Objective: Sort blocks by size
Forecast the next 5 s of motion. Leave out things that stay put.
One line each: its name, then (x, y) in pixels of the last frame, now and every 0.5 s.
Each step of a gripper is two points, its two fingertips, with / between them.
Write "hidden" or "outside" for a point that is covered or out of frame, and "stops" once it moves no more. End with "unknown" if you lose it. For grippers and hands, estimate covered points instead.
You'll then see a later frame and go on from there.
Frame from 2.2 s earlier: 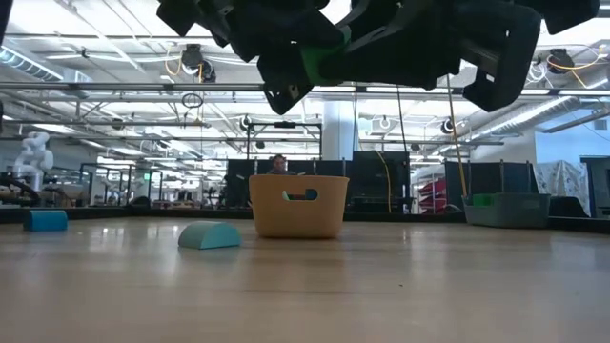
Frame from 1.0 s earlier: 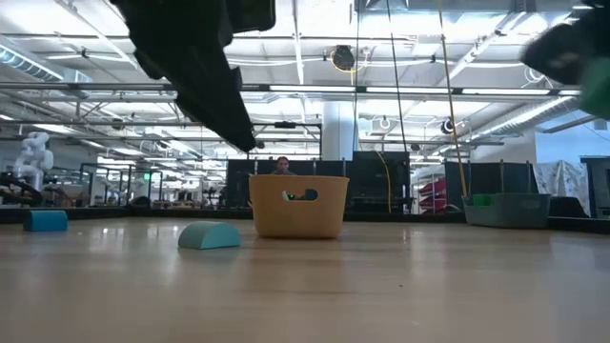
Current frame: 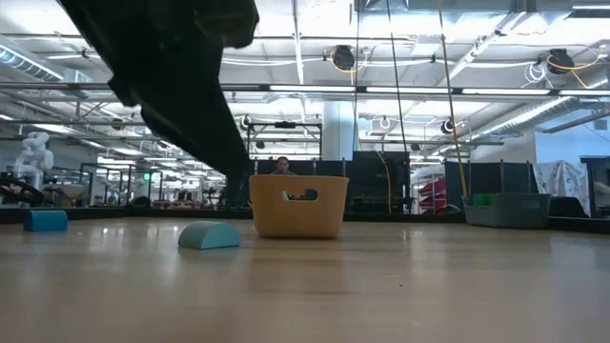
light teal half-cylinder block: (210, 235) (210, 235) (210, 235) (222, 215) (256, 165) (335, 70) (359, 44) (360, 38) (362, 35) (424, 65) (586, 101)
robot's left gripper: (240, 174)/(247, 167) (214, 193)/(232, 190) (212, 248)/(231, 248) (201, 258)/(212, 261) (265, 170)/(277, 157) (346, 79)/(359, 42) (368, 51)/(382, 8) (369, 51)/(382, 8) (371, 47)/outside (353, 44)/outside (254, 52)/(265, 2)
robot's right gripper: outside outside outside outside outside outside (418, 42)/(384, 23) (356, 51)/(333, 33) (348, 46)/(339, 38) (410, 69)/(395, 61) (576, 111)/(553, 107)

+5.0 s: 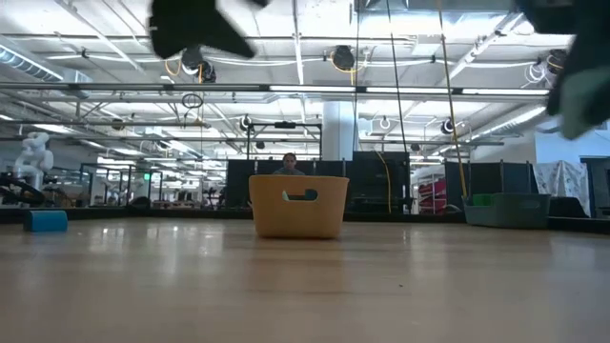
blue rounded block: (46, 221) (46, 221) (46, 221) (46, 221) (46, 221) (46, 221) (46, 221) (45, 221) (45, 221) (42, 220) (60, 193)
robot's left gripper: (254, 52)/(265, 2) (151, 121)/(163, 112) (127, 141)/(139, 139) (127, 141)/(135, 141) (99, 148)/(105, 154) (48, 178)/(18, 198) (83, 195)/(30, 207) (72, 209)/(16, 215) (63, 218)/(7, 224) (52, 228)/(20, 233) (50, 216)/(20, 213)
robot's right gripper: (576, 111)/(553, 107) outside outside outside outside outside outside outside outside outside outside

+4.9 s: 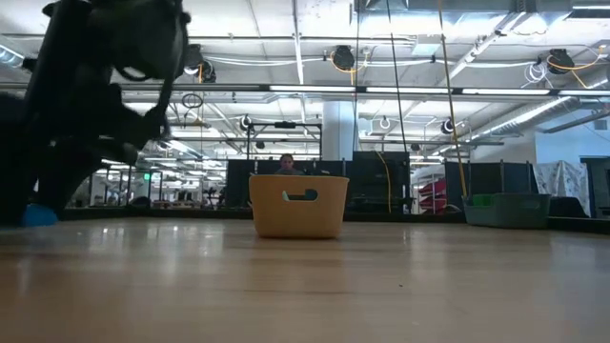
blue rounded block: (35, 215) (160, 105) (247, 70) (305, 50) (316, 45) (314, 41) (346, 72) hidden hidden hidden hidden
robot's left gripper: (40, 224)/(9, 224) (176, 120)/(163, 99) (257, 74)/(253, 47) (314, 67)/(311, 34) (328, 53)/(324, 17) (333, 46)/(329, 6) (289, 74)/(284, 30) (184, 74)/(173, 42) (128, 75)/(108, 50) (117, 62)/(92, 36) (103, 50)/(75, 20)
robot's right gripper: outside outside/(594, 31) (461, 8)/(436, 5) (371, 13)/(353, 11) (317, 45)/(301, 30) (304, 46)/(298, 41) (340, 78)/(333, 73) (561, 60)/(535, 63) outside outside outside

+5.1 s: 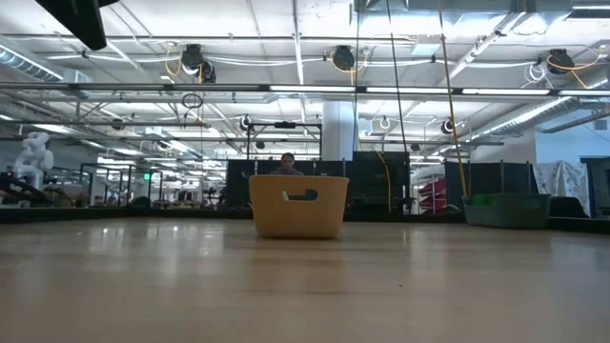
robot's left gripper: (99, 47)/(68, 16) (13, 131)/outside outside outside outside outside outside outside outside outside outside

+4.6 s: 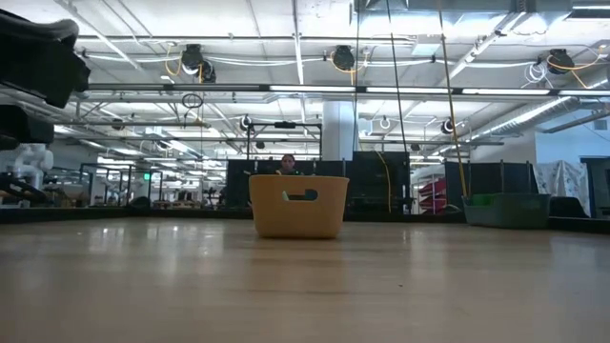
green rounded block: hidden (11, 127) (196, 39) (276, 26) (280, 41) (291, 32) (293, 26) (325, 30) (594, 67) hidden hidden
robot's left gripper: outside (2, 161)/outside (211, 69)/(197, 30) (296, 51)/(284, 10) (310, 65)/(299, 28) (322, 61)/(311, 24) (332, 54)/(322, 16) (282, 107)/(259, 48) (184, 70)/(160, 35) (78, 118)/(38, 101) (51, 127)/(11, 120)
robot's right gripper: outside outside outside outside (325, 68)/(300, 45) (310, 55)/(289, 31) (304, 36)/(293, 23) (334, 34)/(326, 27) outside/(588, 56) outside outside

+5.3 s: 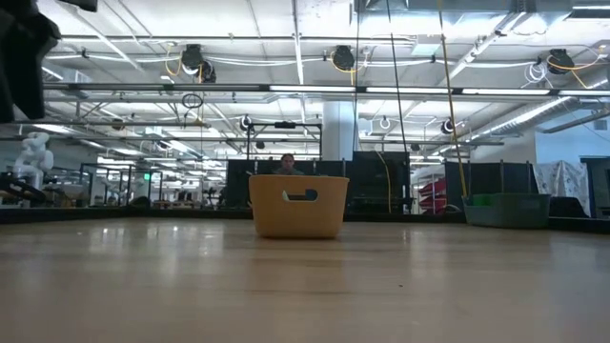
blue rounded block: hidden hidden hidden hidden hidden (18, 122) (100, 122) (183, 122) (265, 122) (281, 114) (295, 108)
robot's left gripper: (41, 120)/(10, 123) outside outside outside outside (22, 134)/(15, 121) (144, 115)/(143, 95) (222, 134)/(221, 113) (271, 134)/(270, 109) (305, 125)/(303, 97) (313, 109)/(310, 77)
robot's right gripper: outside outside outside outside outside outside outside (428, 45)/(394, 38) (315, 98)/(296, 84) (307, 115)/(283, 98) (302, 109)/(290, 101)

